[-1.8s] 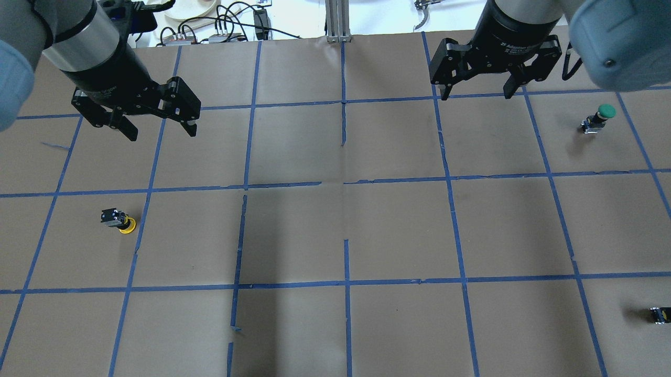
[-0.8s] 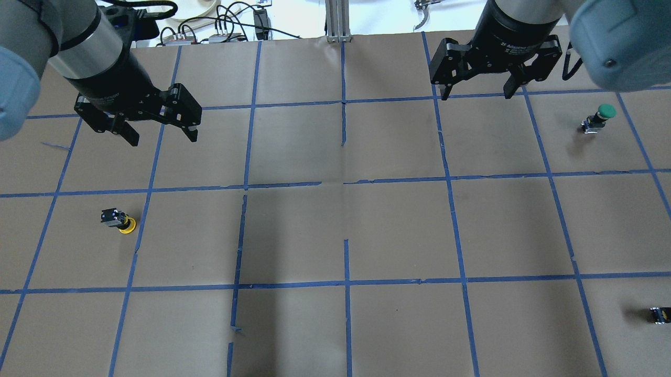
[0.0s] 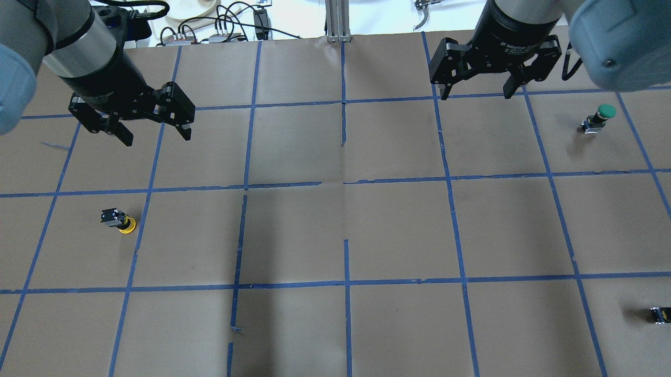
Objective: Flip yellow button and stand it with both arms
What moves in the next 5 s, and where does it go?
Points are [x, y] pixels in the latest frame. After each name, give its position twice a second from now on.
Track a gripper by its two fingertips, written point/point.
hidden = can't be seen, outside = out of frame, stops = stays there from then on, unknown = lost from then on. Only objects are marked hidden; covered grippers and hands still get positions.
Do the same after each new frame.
yellow push button: [118, 221] [118, 221] [118, 221] [118, 221] [118, 221] [118, 221] [118, 221] [118, 221] [118, 221] [119, 216] [150, 184]
robot's left gripper: [134, 141]/[187, 136] [98, 144]/[151, 135] [54, 148]/[102, 143] [68, 176]/[110, 174] [77, 203]/[118, 196] [88, 216]/[126, 209] [98, 222]/[126, 217] [96, 220]/[125, 215] [101, 221]/[123, 217] [104, 218]/[120, 214] [134, 186]/[149, 178]
robot's right gripper: [445, 91]/[503, 90] [445, 91]/[503, 90] [445, 91]/[503, 90] [445, 91]/[503, 90] [444, 92]/[503, 91] [441, 101]/[498, 100] [439, 108]/[496, 107] [439, 108]/[496, 107] [442, 107]/[499, 106] [447, 108]/[503, 107] [449, 108]/[505, 107]

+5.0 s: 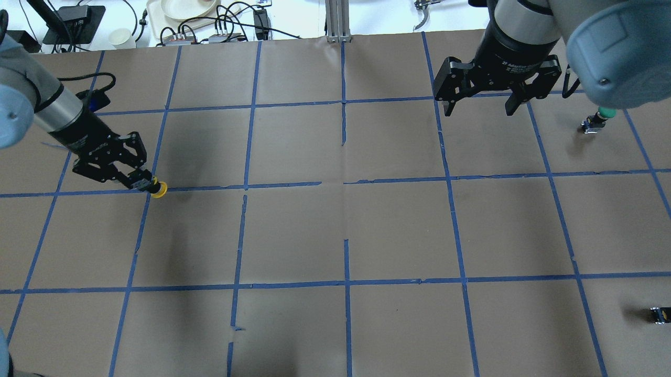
yellow push button: [149, 184] [216, 136] [283, 88] [320, 56] [342, 40] [348, 35] [351, 34] [363, 40] [375, 45] stops
robot's left gripper: [133, 186]/[148, 179] [207, 140]/[218, 124] [269, 96]/[274, 73] [314, 57]/[316, 30] [329, 53]/[327, 26] [334, 49]/[331, 21] [339, 49]/[336, 20] [362, 60]/[360, 31] [364, 63]/[362, 34] [362, 61]/[360, 30] [358, 62]/[357, 32]
robot's right gripper: [449, 108]/[505, 107] [450, 107]/[506, 106] [449, 108]/[506, 107] [459, 100]/[517, 102] [467, 58]/[515, 83] [433, 13]/[454, 71] outside/[422, 57] outside/[395, 55] [387, 4]/[394, 68] [387, 20]/[396, 81] [387, 2]/[394, 66]

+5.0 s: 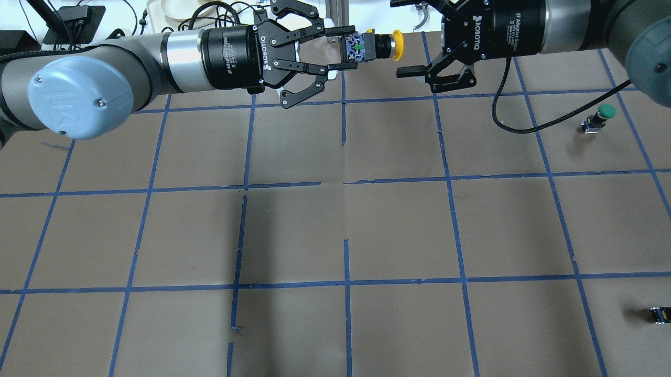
yellow push button: [374, 46] [373, 47] [373, 44] [384, 51] [433, 89] [512, 155] [562, 175] [619, 196] [636, 209] [629, 213] [630, 216]
robot's left gripper: [358, 62]/[357, 32] [357, 60]/[355, 30] [356, 59]/[354, 29] [344, 74]/[341, 3] [277, 97]/[291, 43] [193, 125]/[226, 91] [138, 133]/[182, 110] [127, 130]/[178, 119] [141, 127]/[192, 120] [158, 133]/[208, 130] [155, 131]/[206, 130]
robot's right gripper: [387, 2]/[394, 66] [380, 27]/[385, 59] [381, 28]/[385, 56] [387, 27]/[392, 56] [439, 66]/[451, 87] [513, 135]/[532, 144] [561, 158]/[583, 159] [624, 175]/[645, 173] [636, 199]/[655, 192] [629, 203]/[647, 195] [626, 205]/[647, 196]

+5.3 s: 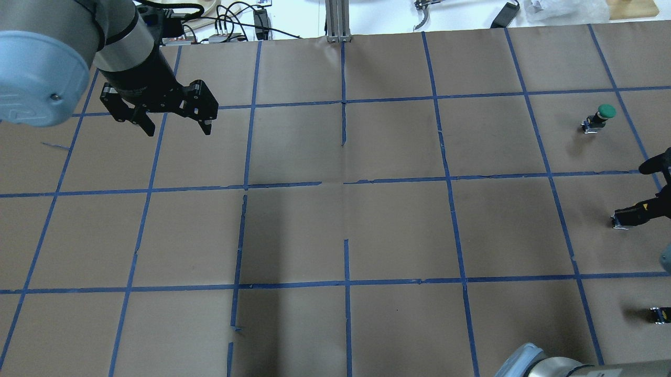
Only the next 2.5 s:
robot's left gripper: [156, 132]/[207, 130] [152, 141]/[204, 141] [145, 149]/[197, 149] [143, 150]/[195, 150] [136, 151]/[189, 150] [137, 151]/[190, 151]
robot's right gripper: [622, 207]/[657, 192] [632, 186]/outside [634, 136]/outside [563, 100]/[617, 99] [481, 105]/[540, 109] [472, 107]/[531, 112]

